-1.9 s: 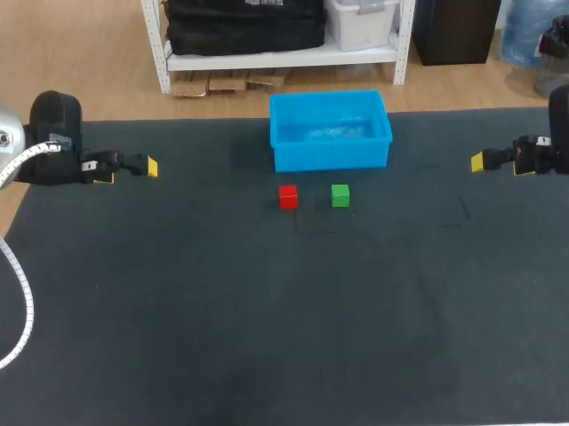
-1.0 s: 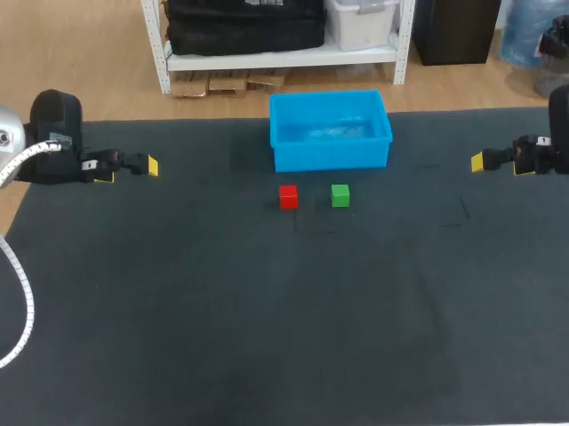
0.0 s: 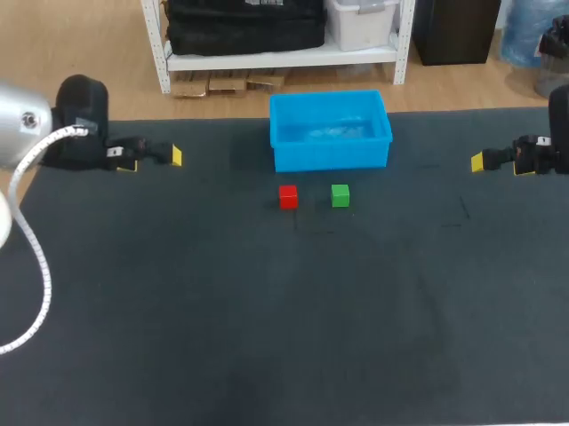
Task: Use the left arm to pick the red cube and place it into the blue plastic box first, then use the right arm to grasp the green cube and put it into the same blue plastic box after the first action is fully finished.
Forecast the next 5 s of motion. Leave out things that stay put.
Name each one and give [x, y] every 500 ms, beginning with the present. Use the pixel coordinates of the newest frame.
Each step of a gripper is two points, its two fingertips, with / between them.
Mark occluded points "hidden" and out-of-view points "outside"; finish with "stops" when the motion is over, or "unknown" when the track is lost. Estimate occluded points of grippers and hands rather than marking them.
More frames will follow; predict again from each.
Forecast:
robot's left gripper: [136, 165]/[177, 161] [169, 152]/[211, 148] [199, 143]/[244, 138] [215, 135]/[263, 131] [227, 134]/[277, 131] [233, 141]/[284, 137] [243, 142]/[294, 139] [246, 143]/[297, 143] [251, 147]/[301, 145] [253, 162]/[303, 162] [257, 165]/[306, 163]

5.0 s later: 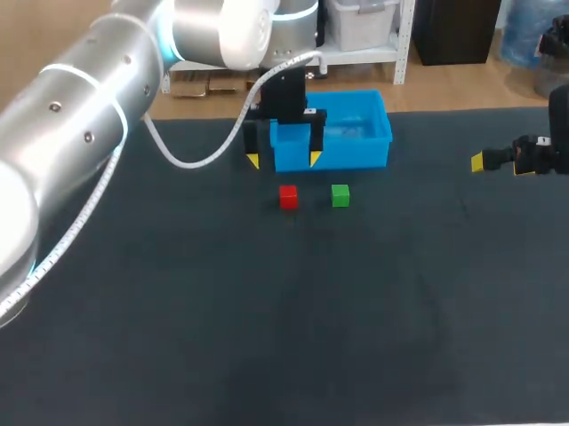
red cube: [288, 197] [288, 197] [288, 197] [288, 197] [288, 197] [288, 197] [288, 197] [287, 197] [284, 190] [280, 180] [286, 161]
robot's left gripper: [257, 165]/[306, 163] [257, 177]/[305, 175] [259, 185]/[307, 183] [260, 192]/[307, 189] [259, 200]/[305, 198] [258, 203]/[304, 201] [260, 206]/[305, 203] [275, 205]/[291, 204] [270, 203]/[286, 202] [269, 187]/[285, 186] [276, 167]/[292, 166]

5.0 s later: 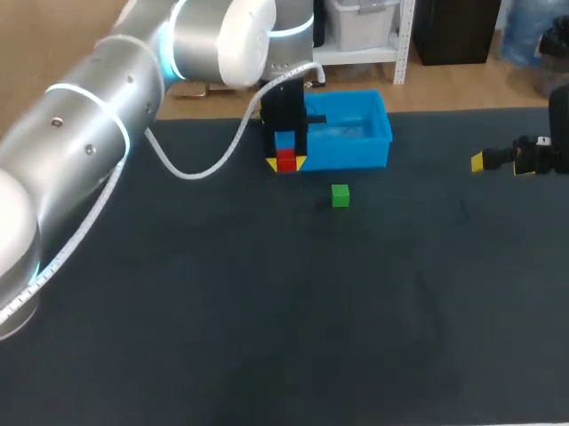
red cube: [286, 161] [285, 145] [283, 129] [280, 110] [280, 91] [290, 84] [300, 82] [304, 87] [300, 88] [301, 95] [300, 103]
robot's left gripper: [276, 167]/[292, 166] [276, 151]/[292, 151] [274, 135]/[291, 135] [270, 112]/[287, 112] [273, 98]/[290, 98] [284, 92]/[300, 91] [294, 89]/[310, 88] [299, 95]/[314, 94] [295, 96]/[310, 94] [297, 102]/[312, 101] [296, 110]/[310, 109]

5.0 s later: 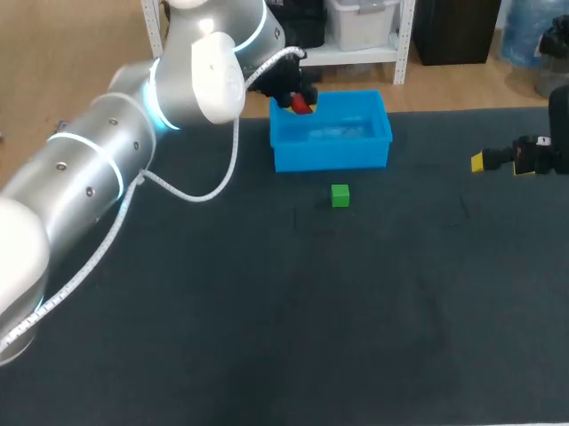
red cube: [300, 103] [302, 121] [317, 145] stops
robot's left gripper: [296, 110]/[310, 109] [295, 124]/[309, 122] [283, 124]/[322, 120] [282, 114]/[322, 110] [284, 98]/[325, 94] [280, 88]/[322, 84] [273, 77]/[315, 74] [268, 67]/[311, 65] [258, 67]/[299, 68] [242, 74]/[282, 77] [227, 79]/[264, 85]

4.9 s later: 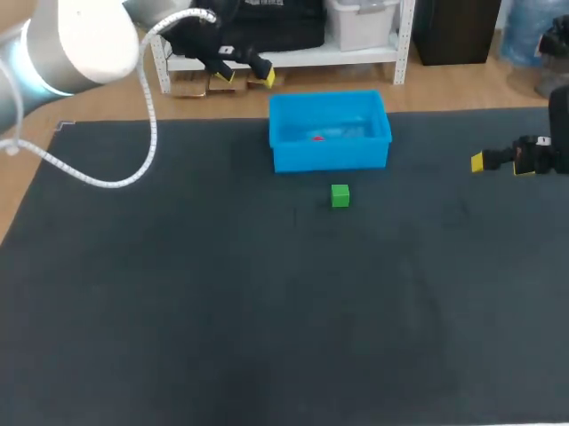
robot's left gripper: [230, 78]/[268, 83] [216, 84]/[251, 92] [212, 97]/[243, 107] [199, 110]/[229, 119] [192, 118]/[221, 128] [198, 124]/[225, 136] stops
robot's right gripper: [474, 168]/[513, 171] [474, 168]/[513, 171] [474, 168]/[513, 171] [474, 168]/[513, 171] [474, 168]/[513, 171] [474, 168]/[513, 171] [474, 168]/[513, 171] [470, 167]/[510, 170] [448, 165]/[488, 166] [425, 149]/[468, 151] [418, 143]/[465, 141]

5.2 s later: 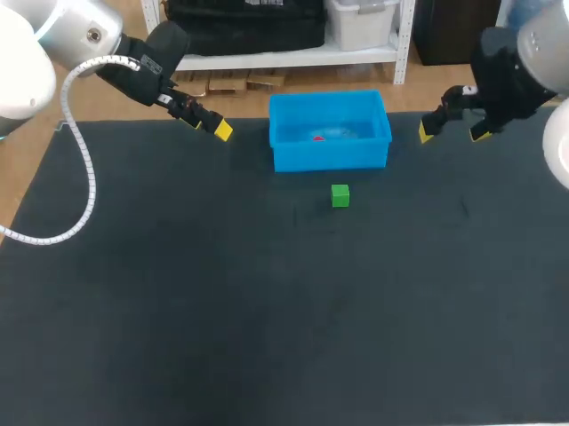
robot's right gripper: [423, 140]/[471, 138] [413, 136]/[459, 137] [382, 143]/[431, 146] [365, 143]/[415, 143] [352, 139]/[402, 136] [343, 139]/[393, 132] [333, 130]/[384, 126] [329, 131]/[380, 127] [321, 128]/[372, 124] [316, 133]/[367, 130] [318, 147]/[367, 145]

